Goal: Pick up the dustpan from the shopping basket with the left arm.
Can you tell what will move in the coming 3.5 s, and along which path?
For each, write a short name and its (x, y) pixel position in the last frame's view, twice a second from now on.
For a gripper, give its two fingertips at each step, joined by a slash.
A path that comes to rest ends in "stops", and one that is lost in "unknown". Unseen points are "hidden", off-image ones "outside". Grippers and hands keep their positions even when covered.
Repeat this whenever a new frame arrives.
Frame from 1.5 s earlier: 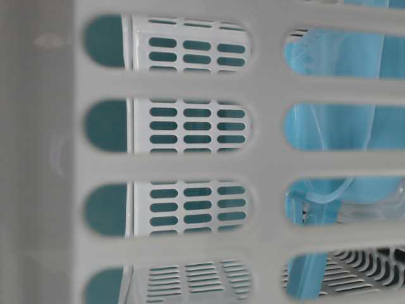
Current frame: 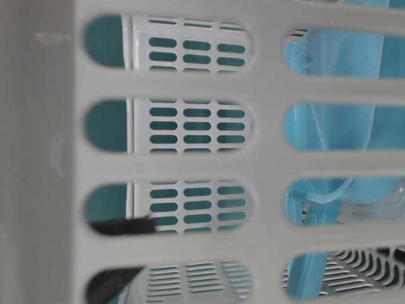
blue plastic dustpan: (356, 122) (356, 122) (356, 122) (305, 119) hidden hidden hidden hidden
black robot gripper: (156, 224)/(152, 261) (265, 211)/(262, 258) (334, 230)/(355, 257) (264, 224)/(262, 250) outside outside outside outside

